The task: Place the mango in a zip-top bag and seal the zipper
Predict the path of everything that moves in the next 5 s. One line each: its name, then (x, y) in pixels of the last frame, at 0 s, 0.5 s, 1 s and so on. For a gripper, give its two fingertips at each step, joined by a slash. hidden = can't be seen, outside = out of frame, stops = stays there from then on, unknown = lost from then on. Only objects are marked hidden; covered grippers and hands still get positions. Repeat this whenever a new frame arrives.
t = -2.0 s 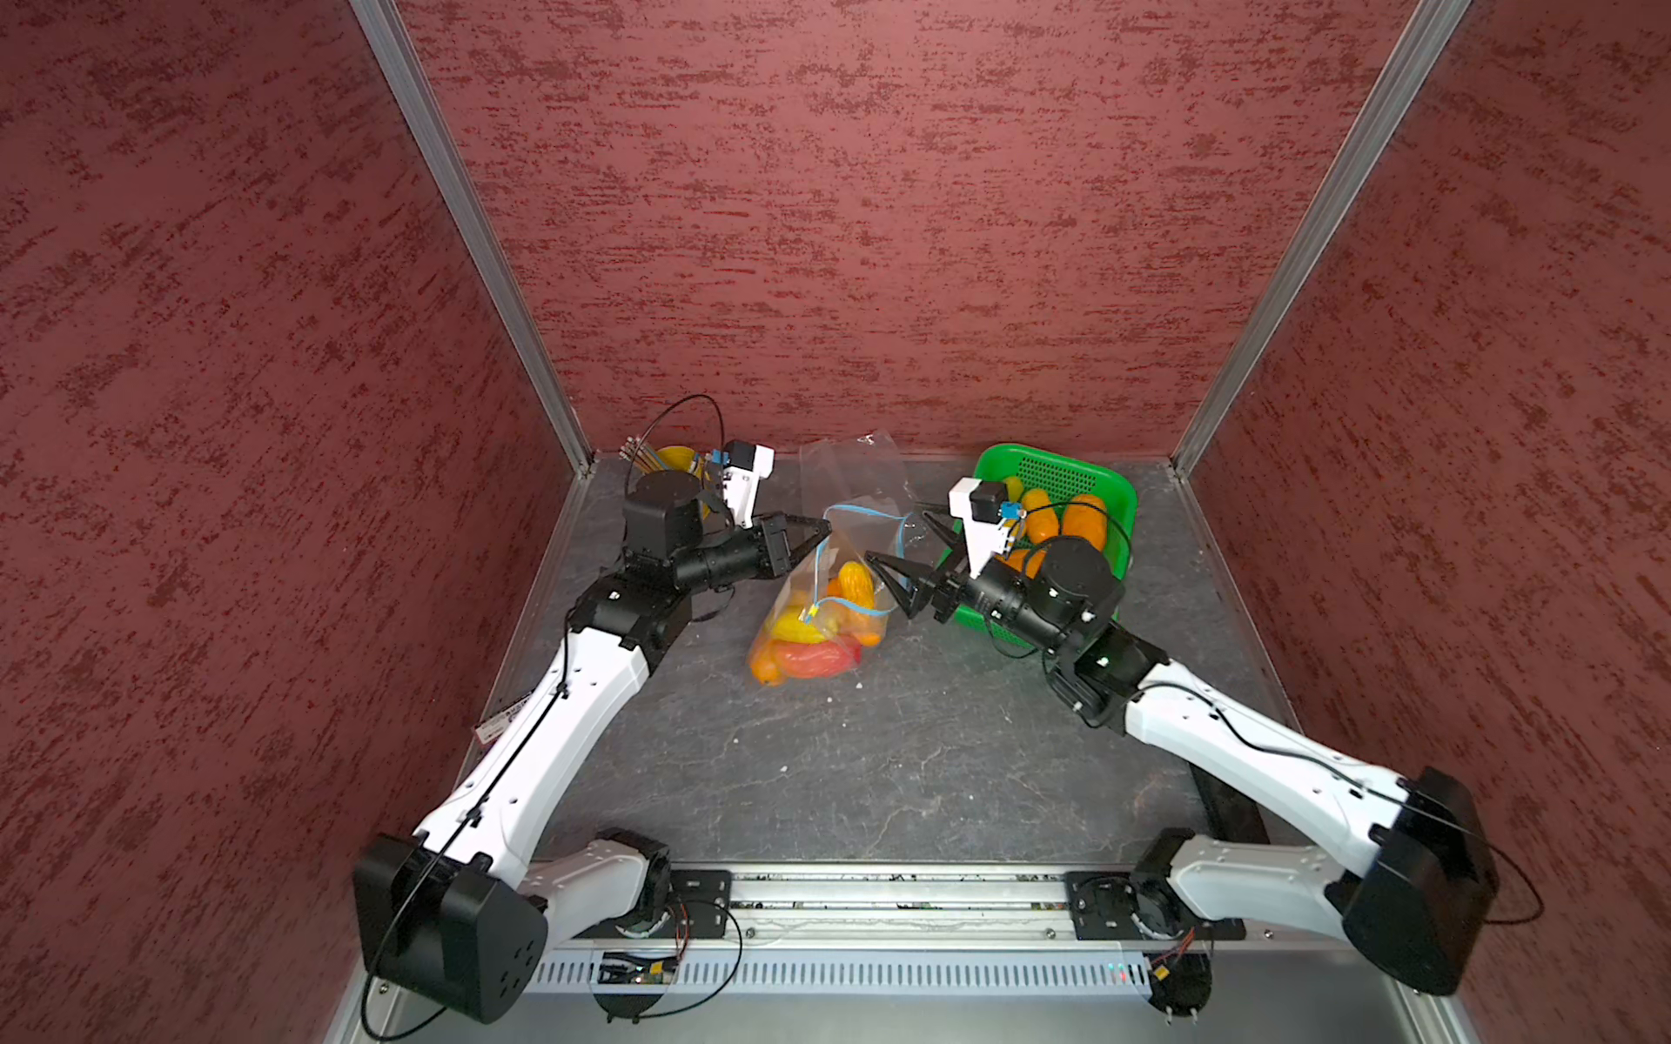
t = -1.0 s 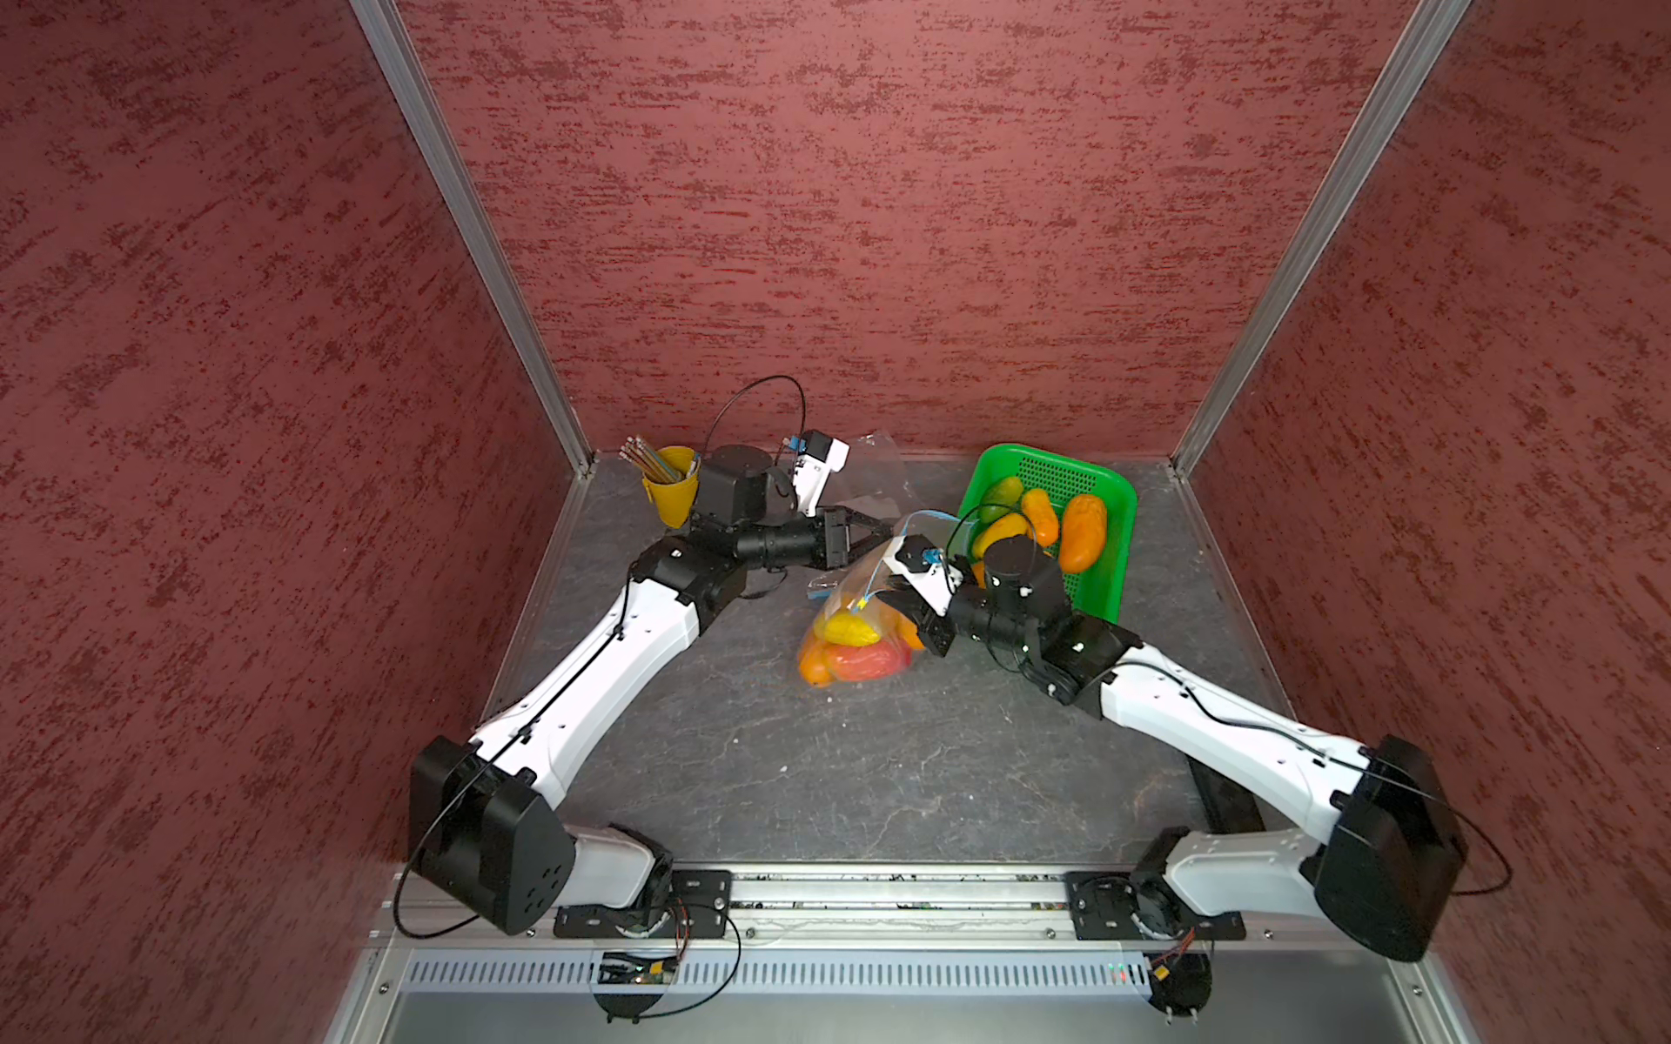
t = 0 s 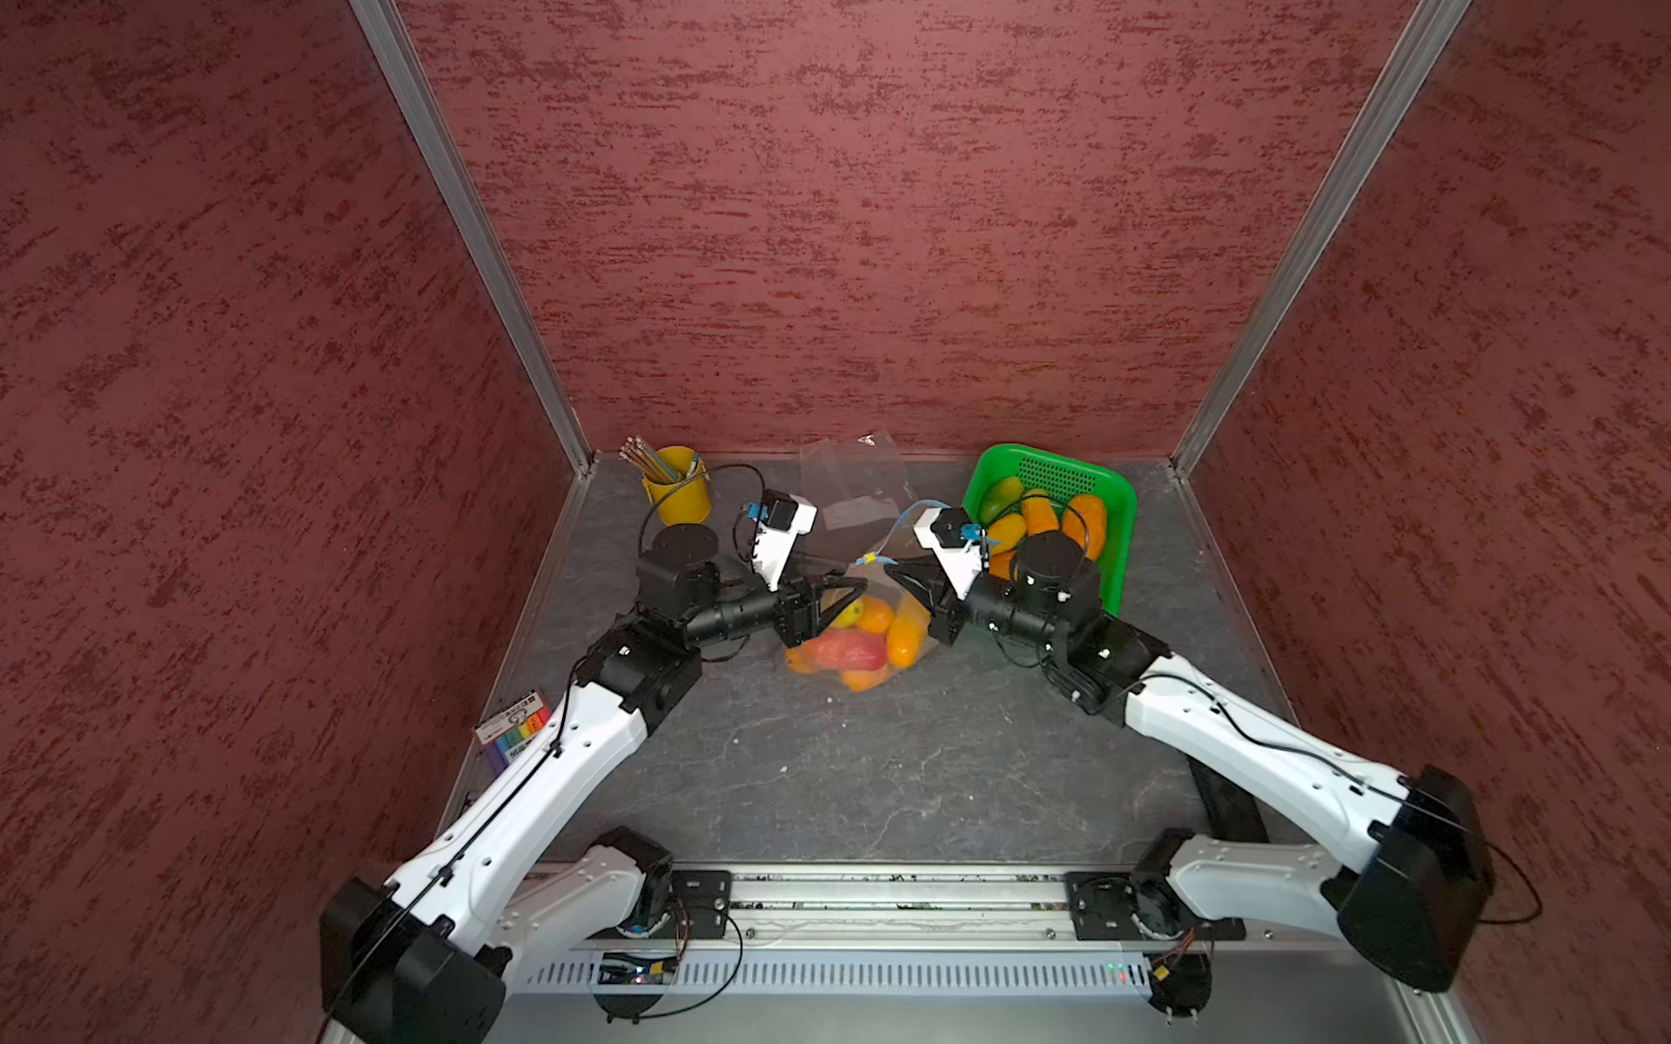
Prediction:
zip-top bag with red, orange and yellow mangoes: (864, 621) (864, 621) (872, 616) (888, 632) (883, 626) (884, 619) (882, 622) (876, 620) (866, 607) (837, 591) (774, 576)
robot's left gripper: (849, 568)/(866, 585) (872, 571)/(876, 576) (870, 563)/(870, 563) (875, 554)/(875, 554) (871, 551)/(871, 551) (863, 546)/(863, 546) (863, 546)/(863, 546) (852, 547)/(852, 547) (810, 524)/(810, 524) (778, 522)/(778, 522) (717, 505)/(718, 504)
robot's right gripper: (886, 568)/(888, 566) (886, 568)/(888, 566) (878, 547)/(897, 510) (865, 541)/(870, 501) (865, 556)/(864, 533) (858, 542)/(857, 528) (861, 537)/(860, 533) (881, 541)/(882, 537) (969, 553)/(971, 550) (973, 551)/(974, 547) (992, 549)/(1021, 512)

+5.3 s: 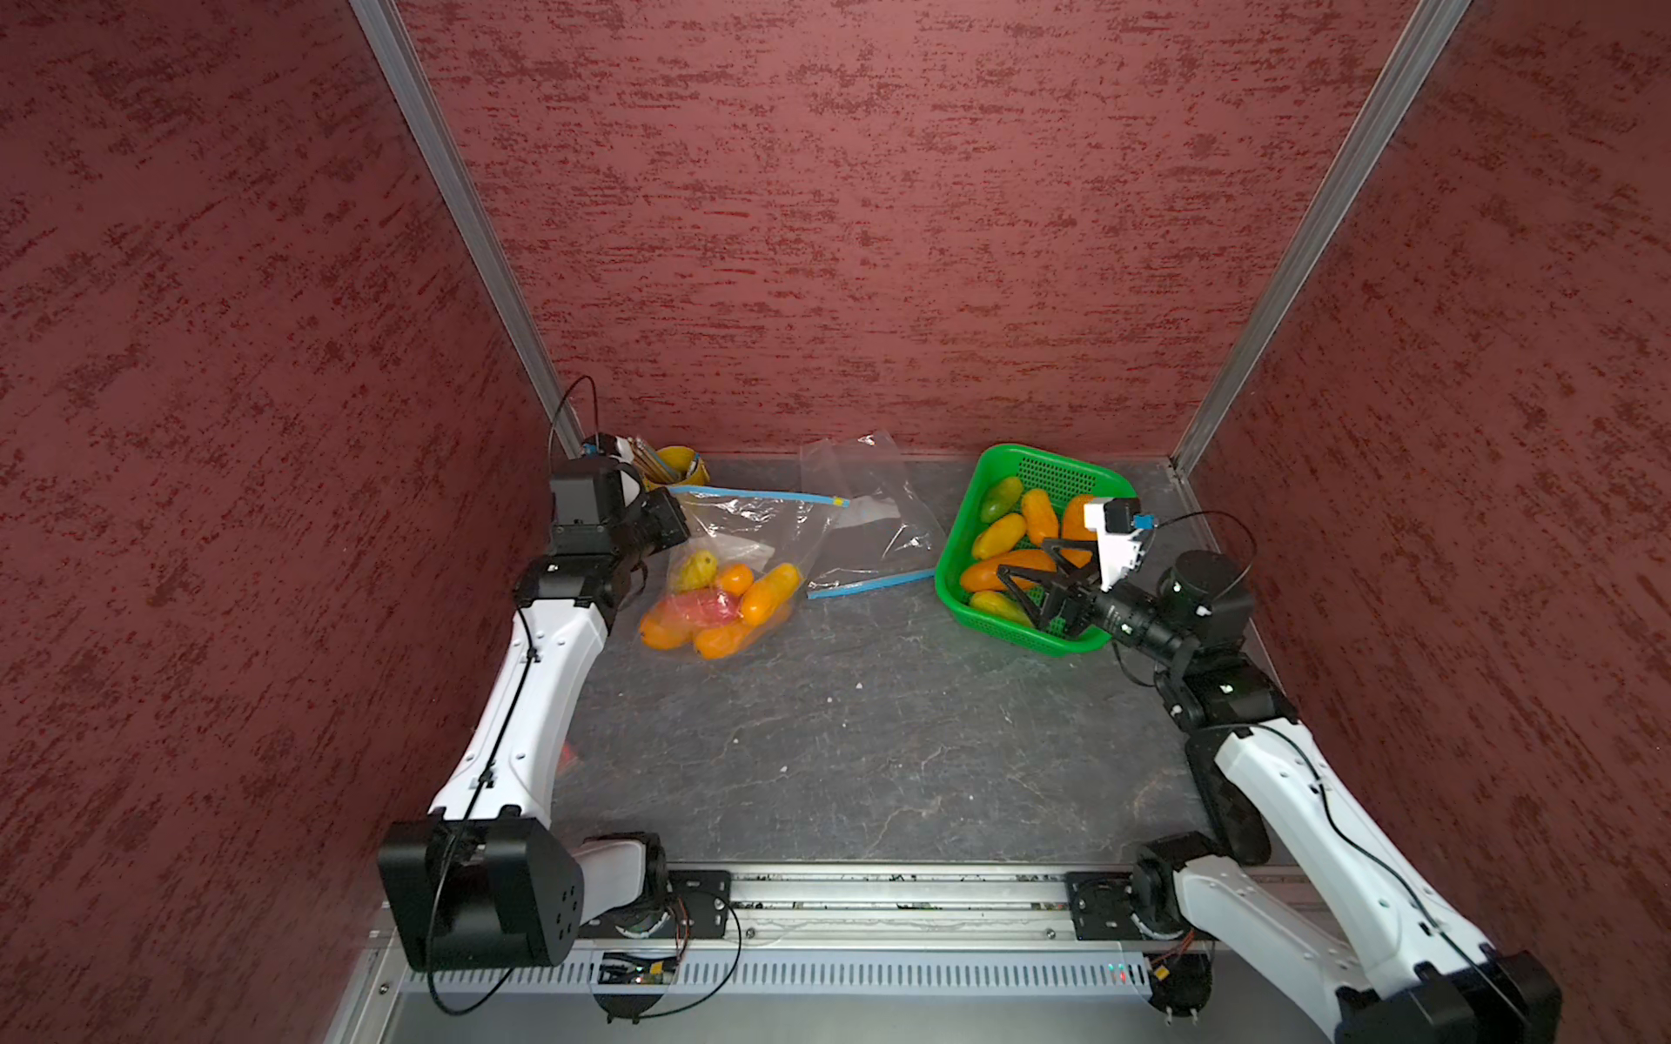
zip-top bag with red, orange and yellow mangoes: (736, 566) (743, 638) (769, 709) (776, 723) stops
clear zip-top bag with blue zipper: (864, 517) (864, 517) (864, 517) (864, 517) (864, 517) (859, 514) (854, 527) (848, 540) stops
robot's left gripper: (669, 506)/(676, 503) (616, 495)/(658, 479) (820, 528)/(859, 541) (886, 565)/(918, 587) (874, 556)/(903, 580) (888, 562)/(890, 564) (878, 536)/(878, 536) (866, 493)/(866, 493) (883, 532)/(883, 532) stops
robot's right gripper: (999, 569)/(1039, 545) (1006, 580)/(1050, 563) (995, 584)/(1034, 572) (1026, 575)/(1073, 573) (1030, 583)/(1078, 587) (1023, 585)/(1070, 591) (1016, 582)/(1053, 591) (936, 551)/(960, 558) (916, 547)/(935, 552) stops

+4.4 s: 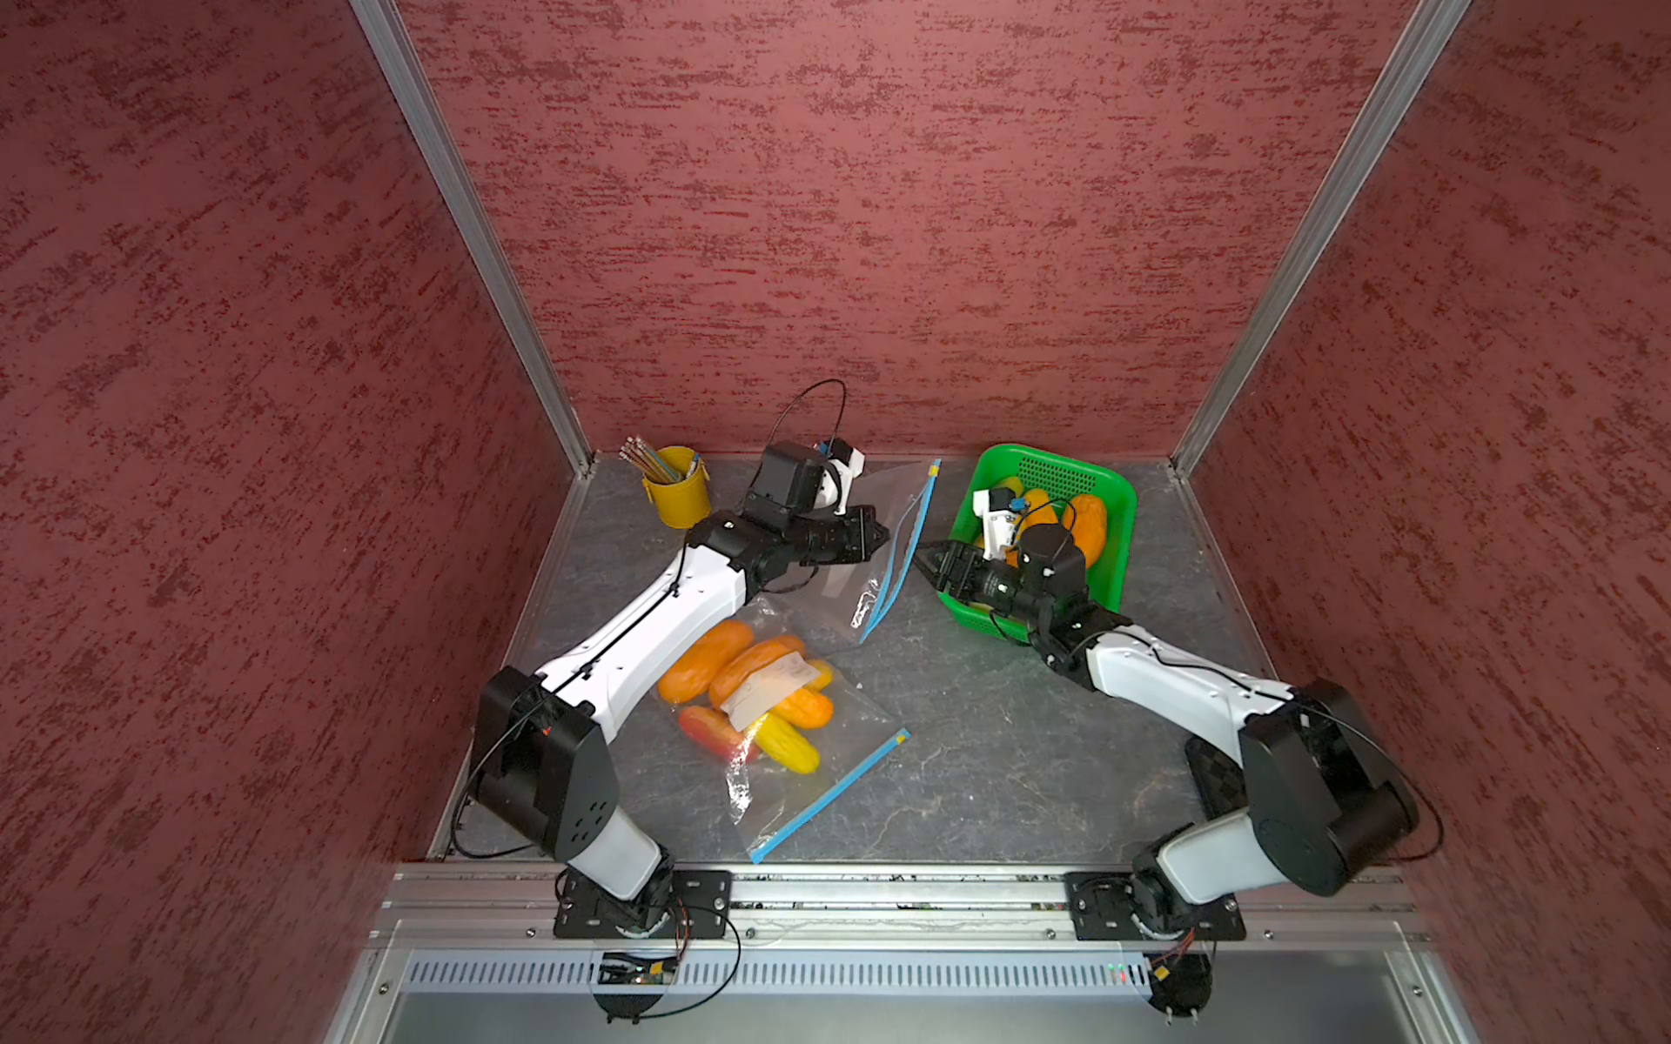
clear zip-top bag with blue zipper: (851, 548) (849, 548) (858, 553) (880, 544) (892, 538) (895, 538) (883, 534) (865, 529) (863, 540) stops
robot's left gripper: (887, 535)/(887, 535) (880, 531)/(880, 531) (886, 532)/(886, 532) (911, 561)/(935, 568) (907, 550)/(939, 566) (901, 545)/(926, 557) (904, 553)/(905, 553) (870, 522)/(870, 522) (876, 551)/(876, 551) stops
robot's right gripper: (907, 548)/(927, 554) (915, 549)/(935, 550) (905, 546)/(912, 547) (921, 530)/(922, 530) (921, 531)/(922, 532) (922, 534)/(923, 534) (926, 537)/(927, 537) (922, 550)/(924, 550) (927, 565)/(946, 574) (1011, 548)/(1046, 591) (1018, 550)/(1041, 594)

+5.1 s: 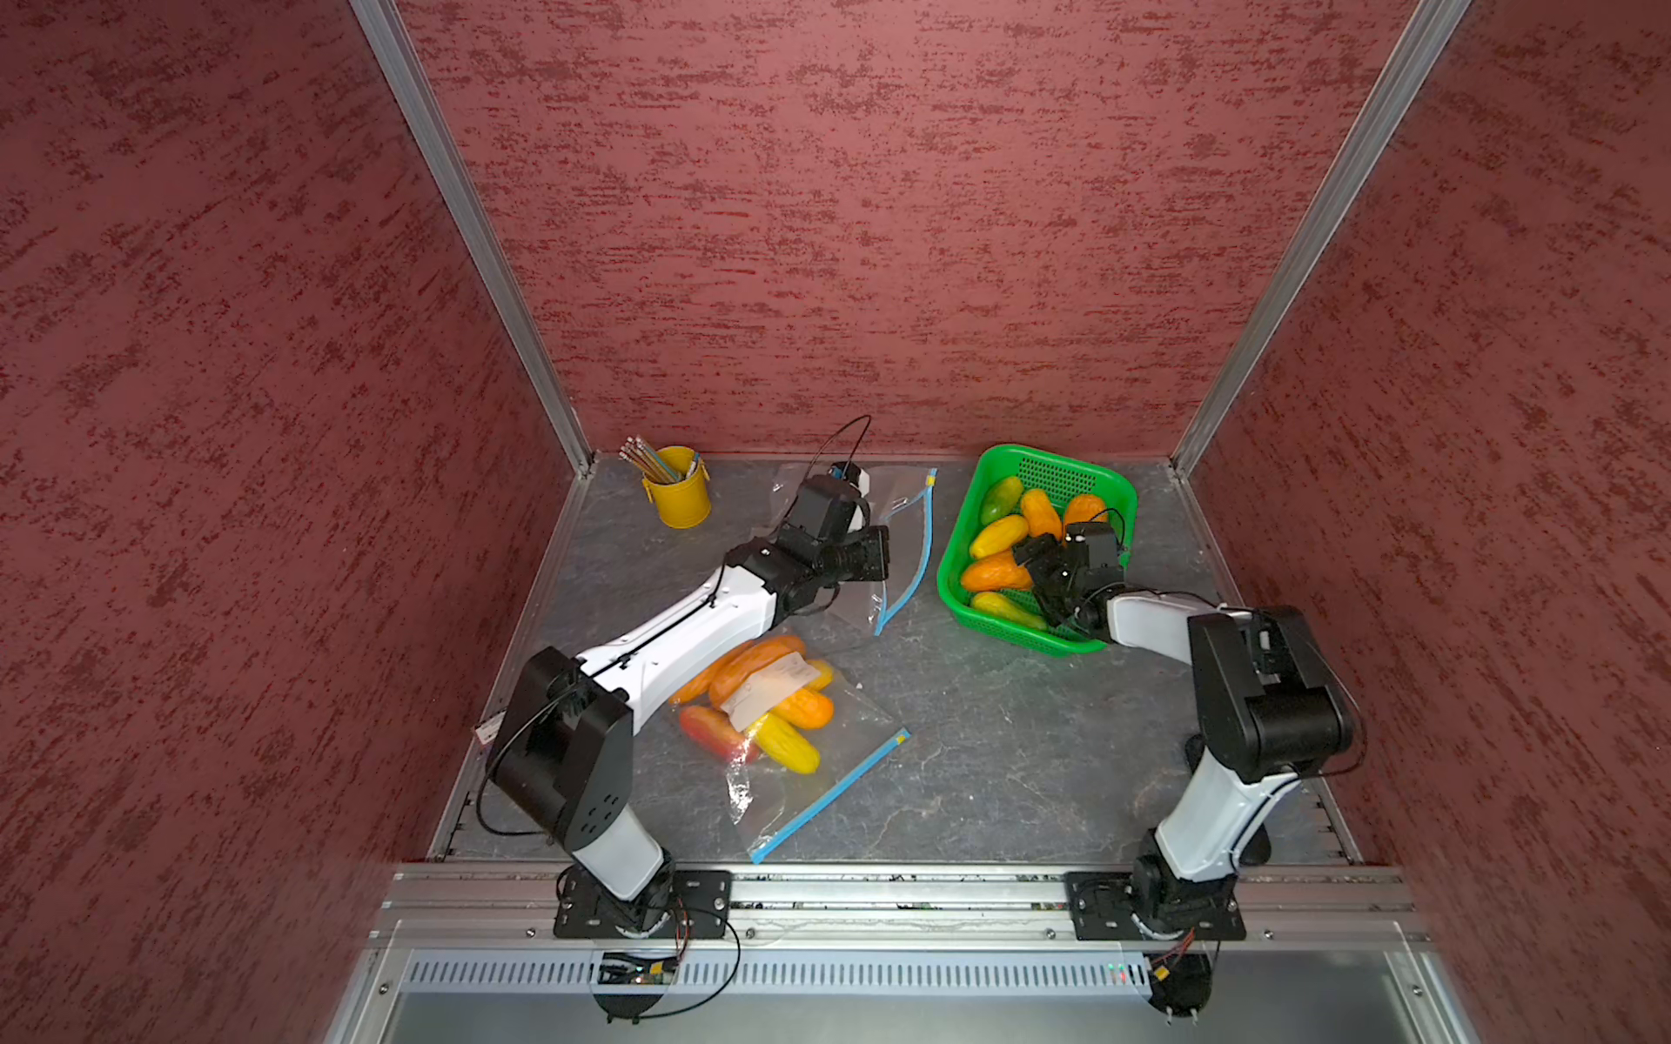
long orange mango: (1003, 572) (1008, 556) (995, 480) (900, 551) (841, 583) (828, 585) (817, 587) (817, 587) (817, 585) (812, 590) (875, 613)
yellow mango: (997, 535) (997, 535) (997, 538) (997, 538) (997, 538) (997, 538) (997, 540) (995, 518) (901, 488) (822, 540) (849, 574)
robot's left gripper: (886, 546)/(886, 546) (889, 548)/(889, 548) (907, 512)/(907, 512) (905, 507)/(905, 507) (869, 494)/(869, 494) (869, 506)/(869, 506) (868, 512)/(868, 512) (868, 512)/(868, 512) (866, 507)/(866, 507) (853, 501)/(853, 501) (850, 487)/(850, 487)
robot's right gripper: (1017, 548)/(1038, 592) (1024, 536)/(1034, 555) (1006, 468)/(1023, 474) (923, 471)/(969, 465) (1004, 454)/(1046, 477) (1002, 526)/(1033, 560) (997, 525)/(1013, 545) (1018, 484)/(1029, 499) (900, 468)/(920, 472) (969, 439)/(1009, 462) (973, 495)/(1010, 525)

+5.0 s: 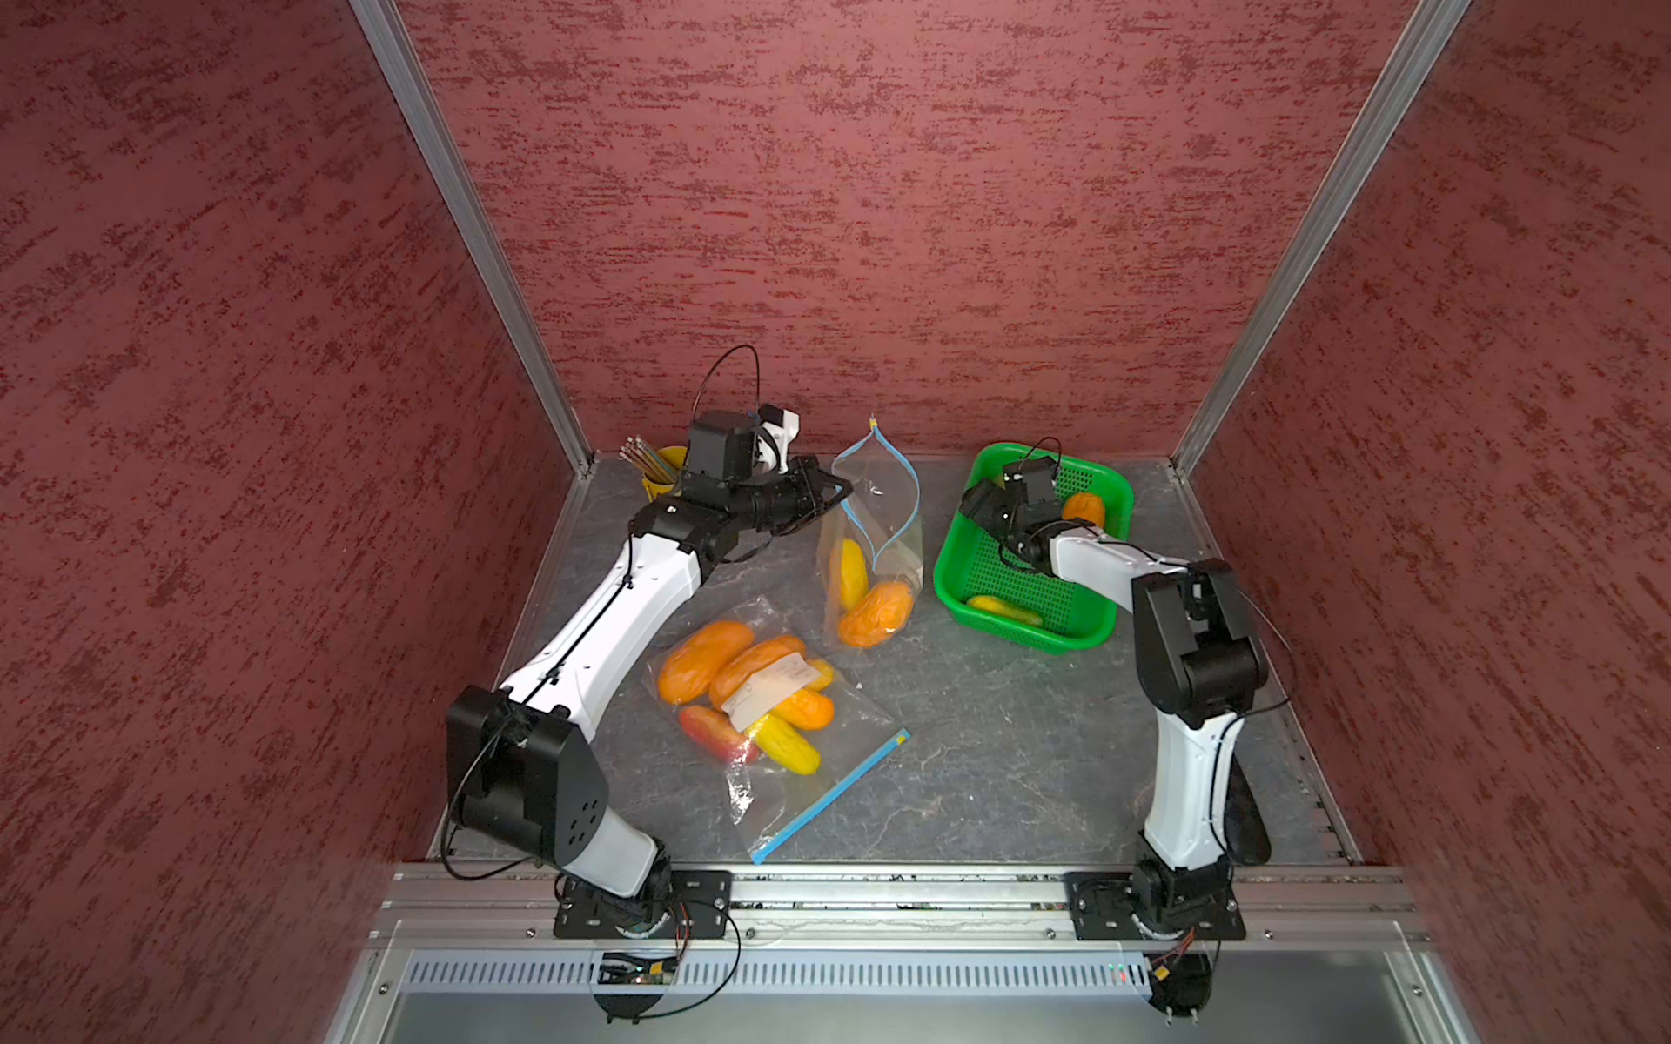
yellow-green mango: (997, 501) (1003, 501) (1008, 495) (1003, 444) (930, 504) (882, 572) stops
small yellow-orange mango: hidden hidden hidden hidden (1050, 519) hidden (1044, 522) (1040, 508) (1022, 460) (932, 458) (920, 490)
robot's left gripper: (850, 487)/(850, 487) (873, 471)/(873, 471) (891, 489)/(891, 489) (919, 509)/(919, 509) (914, 493)/(914, 493) (908, 490)/(908, 490) (904, 495)/(904, 495) stops
robot's right gripper: (973, 495)/(1010, 525) (989, 496)/(1015, 521) (1007, 507)/(1017, 517) (990, 463)/(998, 465) (930, 496)/(957, 499) (1013, 466)/(1047, 480) (1026, 501)/(1061, 519) (1030, 513)/(1048, 520) (1016, 449)/(1034, 456) (916, 473)/(935, 473) (957, 457)/(1004, 466)

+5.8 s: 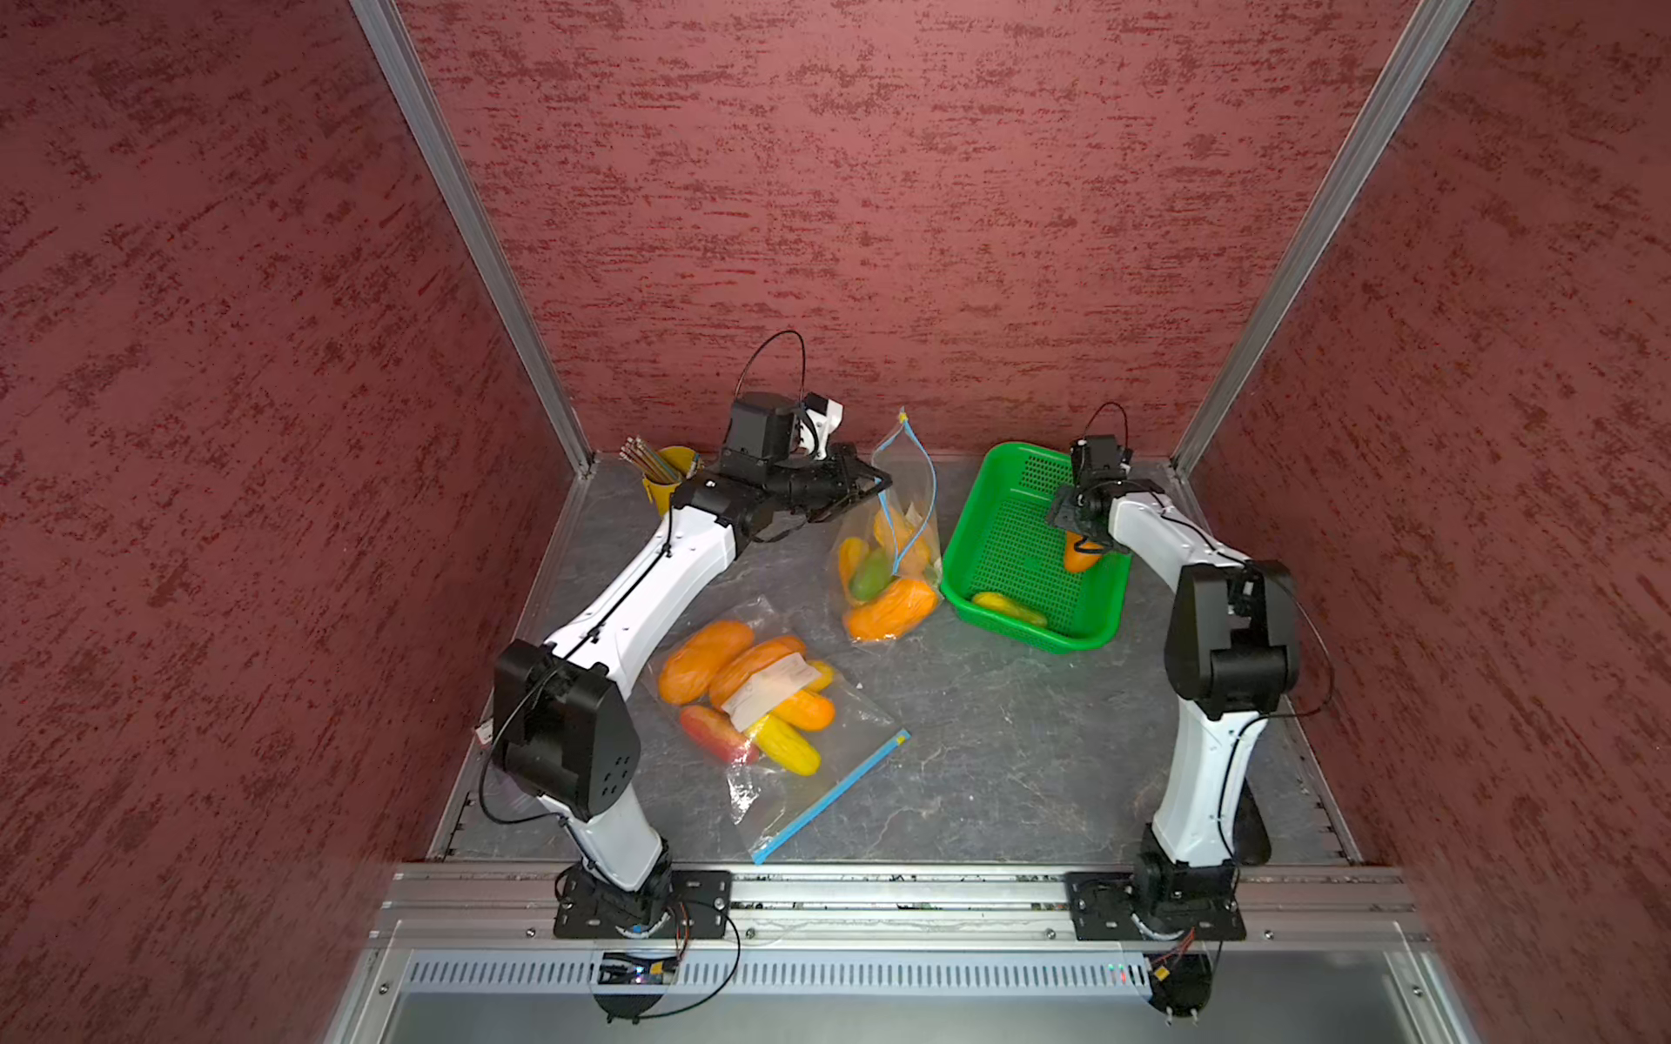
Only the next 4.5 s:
long orange mango: (890, 608) (888, 614) (889, 615) (889, 615) (886, 615) (873, 618) (854, 620) stops
large orange mango: (1083, 535) (1064, 531) (1027, 472) (966, 432) (925, 441) (911, 494) (888, 548) stops
robot's right gripper: (1064, 514)/(1116, 533) (1054, 530)/(1086, 541) (1051, 464)/(1078, 479) (928, 436)/(952, 431) (908, 451)/(935, 448) (897, 460)/(944, 455) (976, 442)/(1028, 447) (1001, 559)/(1058, 557) (989, 601)/(1041, 588) (998, 603)/(1047, 590)

